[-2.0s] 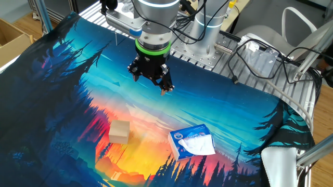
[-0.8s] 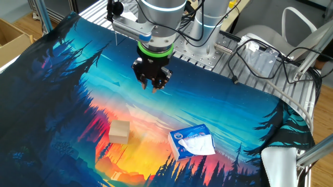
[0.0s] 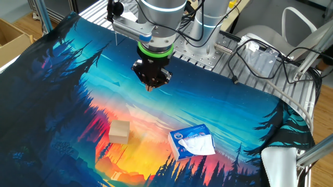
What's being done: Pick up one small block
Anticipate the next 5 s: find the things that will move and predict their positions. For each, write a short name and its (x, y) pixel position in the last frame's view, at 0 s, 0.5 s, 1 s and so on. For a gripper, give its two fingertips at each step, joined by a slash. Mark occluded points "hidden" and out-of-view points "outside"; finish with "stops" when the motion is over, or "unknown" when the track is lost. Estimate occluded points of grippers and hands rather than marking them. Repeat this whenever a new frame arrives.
gripper: (150, 89)/(150, 89) (148, 91)/(148, 91) (146, 95)/(146, 95) (139, 102)/(139, 102) (126, 108)/(126, 108) (121, 112)/(121, 112) (120, 111)/(120, 111) (117, 111)/(117, 111) (117, 111)/(117, 111) (118, 113)/(118, 112) (118, 118)/(118, 113)

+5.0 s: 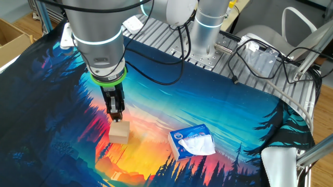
gripper: (119, 118)/(119, 113) (119, 126)/(119, 108) (119, 129)/(119, 106) (119, 129)/(119, 106) (119, 129)/(119, 106) (119, 129)/(119, 106) (119, 130)/(118, 105) (122, 129)/(117, 105) (122, 129)/(116, 105) (123, 129)/(115, 106) (123, 127)/(116, 109)

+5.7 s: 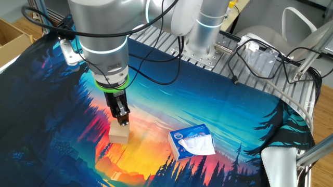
gripper: (123, 125)/(116, 111) (120, 120)/(119, 119) (120, 121)/(119, 119) (121, 123)/(118, 114) (122, 129)/(116, 107) (122, 129)/(116, 105) (122, 129)/(116, 105) (123, 133)/(117, 109) (122, 136)/(117, 112) (118, 140)/(114, 115) (116, 141)/(117, 116)

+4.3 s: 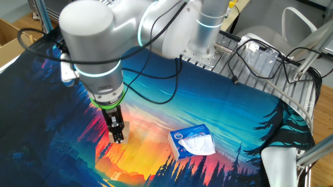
small wooden block: (119, 132) (119, 132) (119, 132) (119, 132) (119, 132) (119, 132) (120, 133) (120, 128) (121, 124) (128, 113) (131, 105)
gripper: (119, 140)/(114, 115) (118, 139)/(116, 114) (116, 144)/(117, 118) (115, 144)/(116, 119) (116, 143)/(117, 119) (116, 142)/(116, 121) (116, 139)/(116, 126) (117, 137)/(115, 123) (119, 129)/(115, 116) (128, 119)/(118, 108) (139, 109)/(125, 100)

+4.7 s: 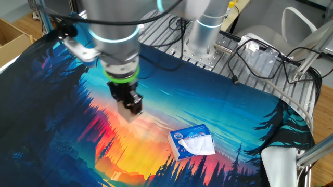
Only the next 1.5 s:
small wooden block: (129, 111) (132, 101) (135, 91) (137, 84)
gripper: (135, 113)/(123, 103) (141, 101)/(126, 94) (145, 89)/(130, 83) (146, 84)/(130, 78)

